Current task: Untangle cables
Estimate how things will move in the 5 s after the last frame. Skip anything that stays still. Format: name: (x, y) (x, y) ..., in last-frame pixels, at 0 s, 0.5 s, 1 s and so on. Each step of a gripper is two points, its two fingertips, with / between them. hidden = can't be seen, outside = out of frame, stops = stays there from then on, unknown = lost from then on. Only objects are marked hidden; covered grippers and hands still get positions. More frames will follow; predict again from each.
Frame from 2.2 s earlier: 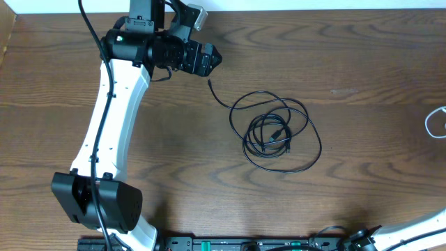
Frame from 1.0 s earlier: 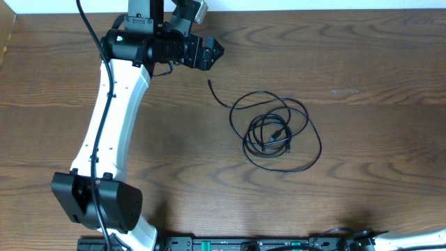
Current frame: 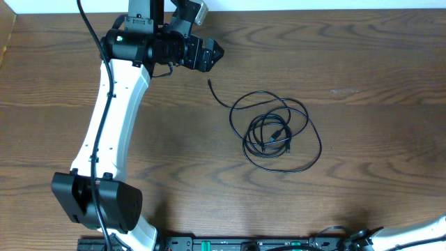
long black cable: (275, 135) (275, 135) (275, 135) (275, 135) (275, 135) (275, 135) (275, 135) (272, 135) (266, 133) (269, 119) (271, 114)
short black USB cable: (265, 121) (265, 121) (265, 121) (265, 121) (265, 121) (265, 121) (265, 121) (263, 121) (260, 113) (277, 85) (287, 77)
robot's left gripper: (196, 41)/(222, 53) (191, 41)/(218, 50) (186, 40)/(215, 48) (183, 40)/(212, 48) (175, 44)/(205, 50) (177, 52)/(207, 58) (199, 64)/(224, 73) (204, 69)/(227, 78) (208, 75)/(230, 84) (220, 95)/(237, 105) (252, 111)/(264, 127)
robot's right gripper: outside outside (440, 57)/outside (366, 91)/(403, 101) (305, 103)/(336, 105) (292, 110)/(316, 111) (290, 114)/(310, 115) (296, 109)/(296, 109) (286, 76)/(286, 76) (302, 11)/(302, 11) outside

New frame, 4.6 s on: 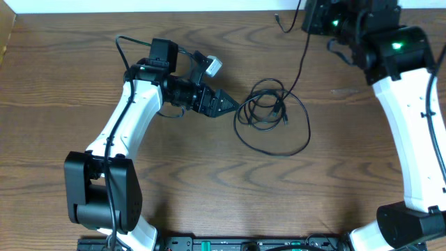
short black USB cable: (281, 79) (289, 77) (297, 74) (299, 75) (301, 77) (303, 79) (303, 82) stops
robot's left gripper: (221, 97)/(238, 107) (262, 115)/(273, 133) (266, 108)/(279, 132) (261, 111)/(275, 133) (255, 112)/(258, 116) (226, 64)/(231, 68) (214, 66)/(229, 77) (234, 85)/(248, 96) (260, 105)/(270, 118) (261, 113)/(270, 126) (258, 111)/(267, 123)
robot's right gripper: (310, 5)/(310, 5) outside (341, 7)/(341, 7) (341, 9)/(341, 9) (345, 16)/(345, 16) (354, 27)/(354, 27) (351, 35)/(351, 35) (349, 34)/(349, 34) (348, 34)/(348, 34) stops

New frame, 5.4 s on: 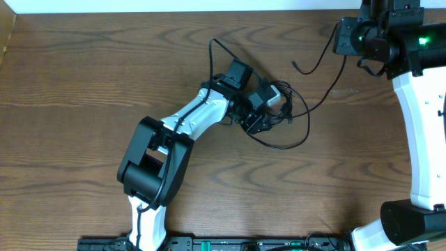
long black cable: (272, 112) (268, 113) (263, 114) (233, 106) (210, 103) (218, 97) (237, 93) (239, 93) (238, 94) (241, 91) (241, 91)
short black USB cable: (302, 86) (300, 88) (291, 97) (267, 100) (248, 109) (251, 110) (256, 110) (255, 111) (254, 111) (255, 107) (255, 107)
robot's left gripper: (264, 118)/(271, 127) (260, 120)/(260, 121) (243, 77)/(244, 78) (182, 35)/(184, 36) (182, 31)/(184, 32) (215, 30)/(217, 32) (239, 25)/(240, 27) (240, 25)/(241, 26) (241, 23)/(242, 24) (242, 19)/(244, 20) (243, 19)/(244, 20)
robot's right gripper: (345, 36)/(345, 36) (345, 37)/(345, 37) (345, 49)/(345, 49) (330, 79)/(330, 79) (311, 80)/(337, 83) (264, 91)/(276, 84) (243, 94)/(248, 90) (233, 103)/(240, 96) (232, 101)/(238, 95) (229, 108)/(234, 102) (235, 106)/(242, 100)

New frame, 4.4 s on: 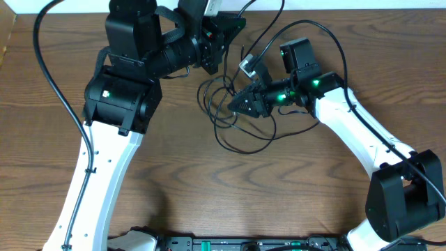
long black cable: (241, 91) (241, 91) (241, 91) (244, 92) (249, 94) (258, 113) (249, 118) (209, 123) (162, 128) (166, 125) (181, 126)
short black USB cable: (255, 107) (255, 107) (254, 107) (259, 103) (264, 99) (282, 92) (305, 91) (330, 97) (355, 106) (353, 111) (352, 115)
robot's left gripper: (242, 19)/(244, 20) (243, 19)/(244, 20) (242, 18)/(243, 19) (240, 18)/(242, 19) (238, 33)/(240, 34) (233, 52)/(234, 52) (200, 55)/(201, 56) (133, 51)/(134, 51) (65, 53)/(67, 52) (93, 39)/(94, 38) (171, 37)/(172, 37)
robot's right gripper: (229, 107)/(234, 101) (235, 106)/(241, 100) (232, 106)/(238, 101) (235, 103)/(235, 103) (247, 95)/(247, 95) (293, 73)/(293, 73) (348, 68)/(348, 68) (397, 77)/(397, 77) (435, 96)/(435, 96) (402, 87)/(402, 87) (387, 94)/(387, 94)

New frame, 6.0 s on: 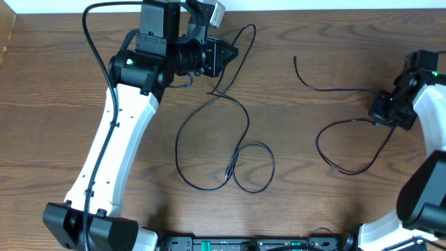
long black cable: (226, 132) (226, 132) (226, 137) (233, 143) stops
short black USB cable: (352, 121) (348, 121) (348, 121) (348, 121) (348, 121) (347, 120) (341, 118) (334, 114) stops
robot's left gripper: (235, 50)/(237, 51) (235, 51)/(237, 51) (234, 54)/(237, 56) (229, 54)/(242, 59) (226, 55)/(245, 62) (226, 55)/(245, 63) (225, 56)/(245, 64) stops
robot's right gripper: (377, 120)/(379, 120) (377, 115)/(399, 126) (381, 120)/(402, 131) (378, 121)/(398, 131) (383, 127)/(396, 135) (388, 132)/(388, 132) (374, 117)/(374, 117) (406, 76)/(406, 76) (407, 87)/(425, 98) (380, 106)/(398, 118) (378, 115)/(395, 126)

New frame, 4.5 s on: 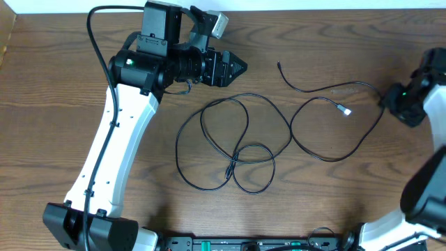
short black USB cable: (334, 114) (334, 114) (334, 114) (334, 114) (334, 114) (327, 112) (324, 103) (363, 81) (383, 87) (377, 116) (387, 120)
robot's right gripper: (380, 106)/(398, 118) (378, 115)/(395, 126) (378, 113)/(395, 123) (379, 112)/(396, 122) (377, 115)/(394, 124) (371, 111)/(371, 111) (364, 83)/(364, 83) (416, 32)/(416, 32) outside (443, 93)/(443, 93) (441, 92)/(441, 92)

